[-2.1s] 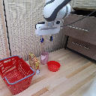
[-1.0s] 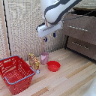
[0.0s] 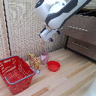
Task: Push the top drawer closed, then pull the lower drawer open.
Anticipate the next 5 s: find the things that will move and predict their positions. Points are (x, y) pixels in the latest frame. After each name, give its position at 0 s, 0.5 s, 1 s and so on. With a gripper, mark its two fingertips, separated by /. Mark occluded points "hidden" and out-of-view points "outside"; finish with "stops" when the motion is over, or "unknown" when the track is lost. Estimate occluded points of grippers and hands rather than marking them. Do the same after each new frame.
brown fabric drawer with metal handle: (80, 28) (80, 28) (80, 28) (80, 28) (80, 28) (81, 28) (81, 28) (82, 27) (86, 25) (89, 23) (89, 23)
gripper: (59, 34)/(52, 40) (61, 32)/(56, 39) (64, 29)/(59, 37) (69, 28)/(65, 36) (75, 26)/(71, 35) (79, 25)/(76, 34) (79, 28)/(77, 34) (80, 28)/(80, 29) (87, 24)/(86, 25) (90, 23)/(90, 25) (89, 21)/(87, 25)

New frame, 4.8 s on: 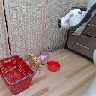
brown fabric drawer with metal handle: (89, 23) (89, 23) (89, 23) (89, 23) (89, 23) (89, 23) (89, 23) (88, 23) (87, 23) (86, 23) (86, 23)
brown fabric drawer with metal handle: (82, 46) (82, 46) (82, 46) (82, 46) (82, 46) (82, 46) (82, 46) (82, 46) (81, 47) (79, 47) (78, 48)
gripper: (90, 23)/(89, 25) (85, 21)/(83, 27) (82, 26)/(79, 34) (80, 35)/(77, 43) (82, 41)/(80, 48) (87, 42)/(85, 49) (87, 44)/(86, 49) (84, 46)/(84, 47) (81, 47)/(81, 48) (78, 48)/(78, 49) (75, 48)/(74, 49)

